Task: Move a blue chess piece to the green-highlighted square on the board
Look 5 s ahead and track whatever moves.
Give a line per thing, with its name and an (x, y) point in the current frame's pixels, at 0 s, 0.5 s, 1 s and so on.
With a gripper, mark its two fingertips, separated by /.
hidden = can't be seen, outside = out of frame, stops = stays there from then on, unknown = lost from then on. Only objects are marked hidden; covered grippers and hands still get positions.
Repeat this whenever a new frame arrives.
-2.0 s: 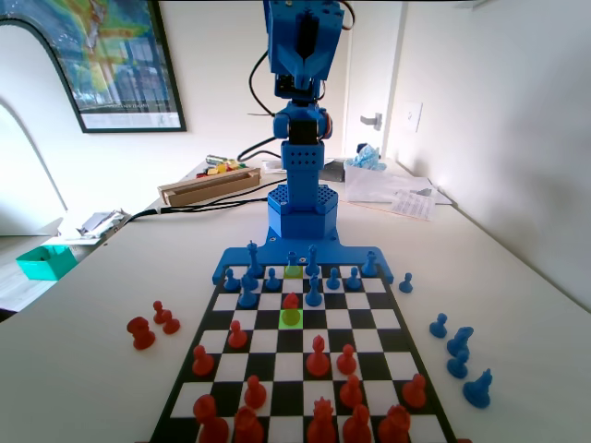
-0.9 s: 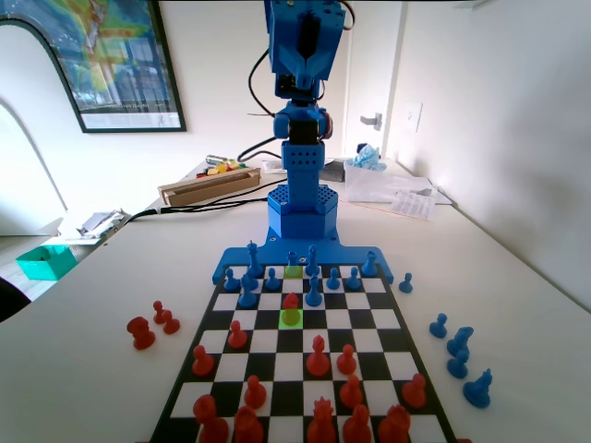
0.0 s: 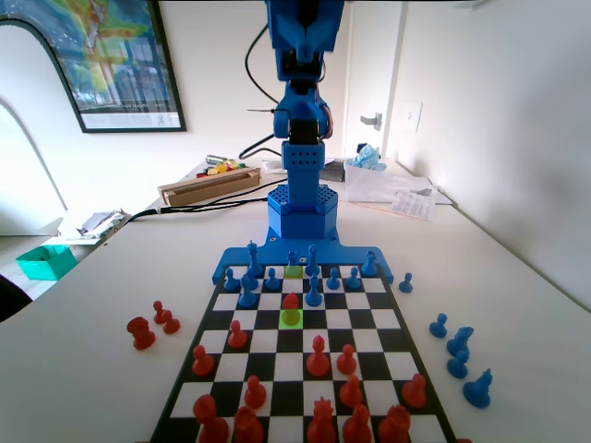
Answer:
gripper: (297, 80)/(297, 80) (255, 134)/(255, 134) (225, 219)/(225, 219) (254, 266)/(254, 266) (273, 290)/(280, 300) (285, 300)/(295, 308) (284, 301)/(294, 309) (277, 311)/(287, 320) (279, 322)/(289, 331) (285, 321)/(295, 329) (286, 318)/(296, 326)

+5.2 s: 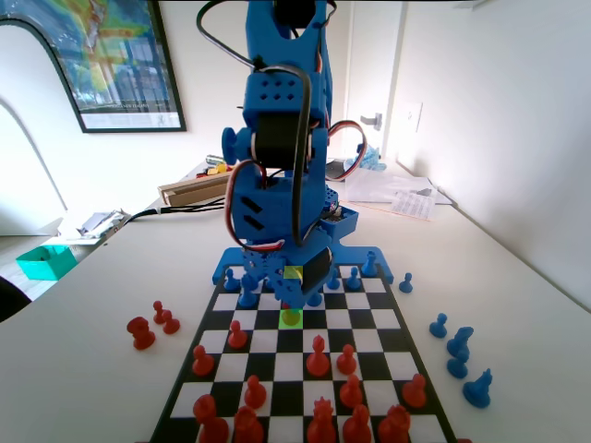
red chess knight: (291, 310) (291, 310) (291, 310) (291, 310) (283, 309) (263, 307) (243, 305) (181, 298) (149, 321) (160, 335) (166, 338)
gripper: (286, 318)/(295, 326) (283, 320)/(291, 327) (284, 324)/(292, 331) (285, 324)/(293, 331) (288, 322)/(292, 325) (288, 319)/(289, 320) (266, 315)/(267, 316) (182, 308)/(183, 309) (146, 333)/(146, 334) (159, 347)/(160, 348) (166, 346)/(166, 348)

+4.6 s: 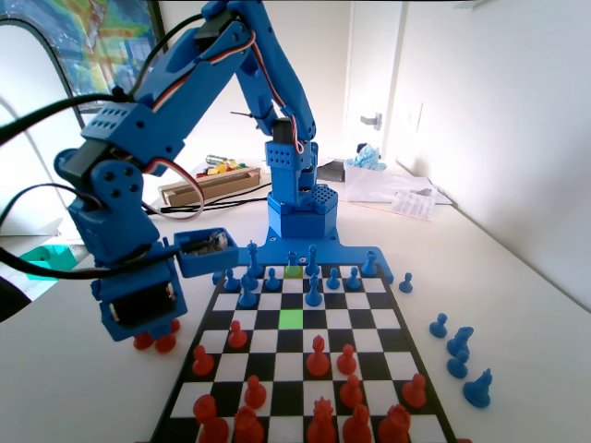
gripper: (163, 347)/(163, 348) (167, 345)/(169, 351) (175, 335)/(178, 348) (178, 289)/(184, 297) (270, 265)/(277, 267) (299, 264)/(306, 266) (294, 264)/(301, 267) (287, 267)/(293, 269) (286, 267)/(291, 267) (294, 278)/(294, 278) (297, 239)/(297, 239)

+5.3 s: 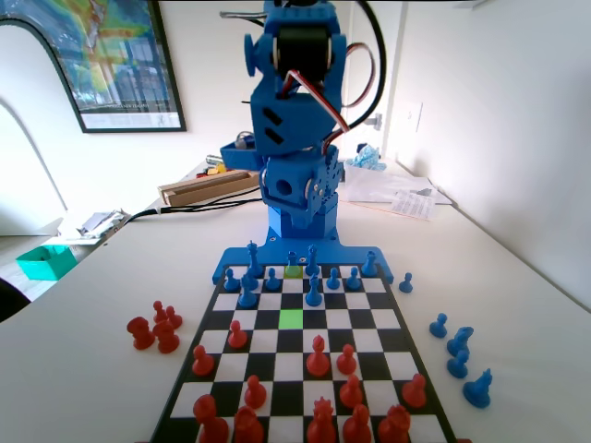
blue chess rook: (293, 265) (293, 265) (293, 265) (293, 265) (293, 265) (293, 265) (293, 265) (293, 265) (291, 263) (286, 261) (286, 275)
gripper: (300, 246)/(303, 242) (295, 247)/(300, 240) (290, 261)/(294, 254) (290, 273)/(295, 266) (290, 277)/(295, 270) (289, 283)/(294, 276) (290, 286)/(294, 280) (292, 285)/(293, 283) (287, 282)/(289, 280) (281, 285)/(284, 282) (282, 302)/(286, 300)

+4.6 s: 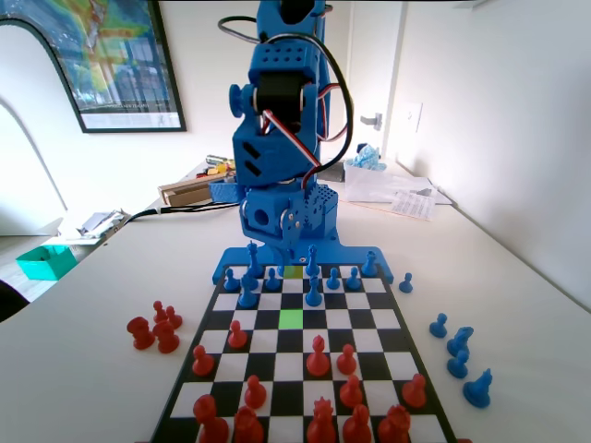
blue chess rook: (285, 260) (286, 279) (287, 296) (288, 308) stops
gripper: (282, 286)/(284, 283) (283, 305)/(287, 302) (282, 320)/(286, 318) (281, 332)/(285, 329) (287, 338)/(291, 336) (287, 336)/(291, 334) (287, 338)/(300, 330) (283, 336)/(298, 327) (273, 328)/(283, 326) (231, 226)/(231, 226) (237, 153)/(237, 153)

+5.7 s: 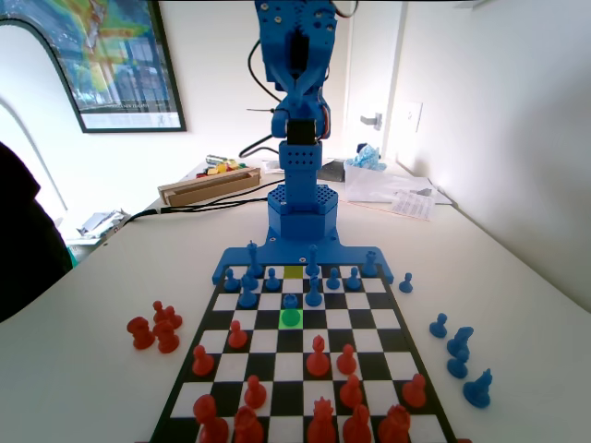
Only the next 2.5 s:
gripper: (285, 131)/(285, 131) (287, 126)/(287, 126) (288, 119)/(288, 119) (297, 115)/(297, 115) (296, 114)/(296, 114) unknown

